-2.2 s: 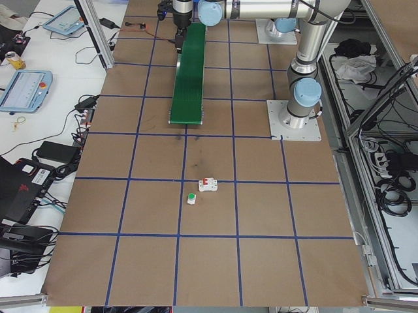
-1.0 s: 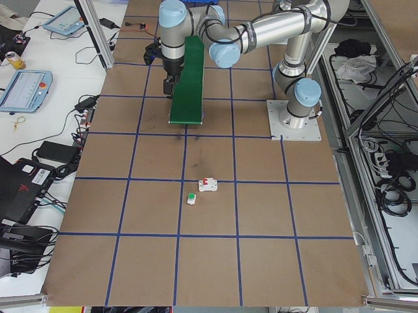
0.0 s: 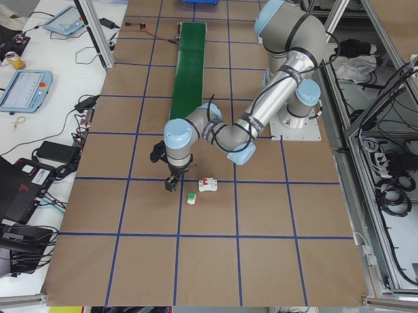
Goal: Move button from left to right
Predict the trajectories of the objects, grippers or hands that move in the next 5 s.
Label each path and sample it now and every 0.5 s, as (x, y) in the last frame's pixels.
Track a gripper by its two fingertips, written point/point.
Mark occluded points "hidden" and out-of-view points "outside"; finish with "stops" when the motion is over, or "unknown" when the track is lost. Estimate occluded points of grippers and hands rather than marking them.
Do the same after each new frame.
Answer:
white push button with green cap: (191, 199) (191, 199) (191, 199) (191, 199) (191, 199) (191, 200) (187, 188) (179, 152) (170, 117) (174, 112) (178, 109)
robot's left gripper: (174, 187)/(186, 170) (179, 201)/(190, 184) (179, 205)/(190, 189) (182, 207)/(190, 190) (188, 208)/(194, 195) (192, 203)/(192, 203) (191, 202)/(191, 202) (188, 174)/(188, 174) (172, 120)/(172, 120) (179, 102)/(179, 102) (183, 109)/(183, 109)

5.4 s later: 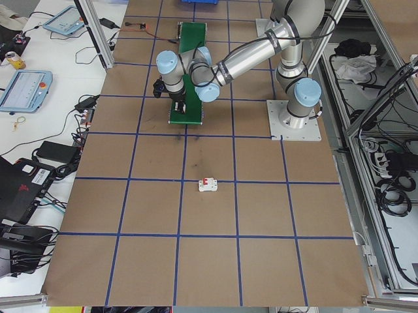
white push button with green cap: (182, 107) (183, 106) (185, 105) (186, 97) (186, 88) (187, 80) (188, 73) (188, 67) (189, 60) (190, 54) hidden
robot's left gripper: (184, 111)/(184, 110) (184, 118)/(187, 103) (185, 110)/(187, 95) (197, 84)/(198, 70) (200, 78)/(201, 64) stops
robot's right gripper: outside outside outside outside outside (187, 6)/outside (184, 16)/(187, 9) (184, 23)/(188, 16) (182, 31)/(187, 24) (186, 41)/(192, 33) (188, 46)/(192, 40)

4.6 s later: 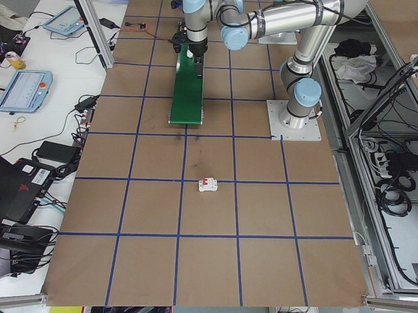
robot's right gripper: (186, 43)/(193, 36) (189, 45)/(190, 43) (190, 40)/(190, 40) (185, 13)/(185, 13) outside outside outside outside outside outside outside

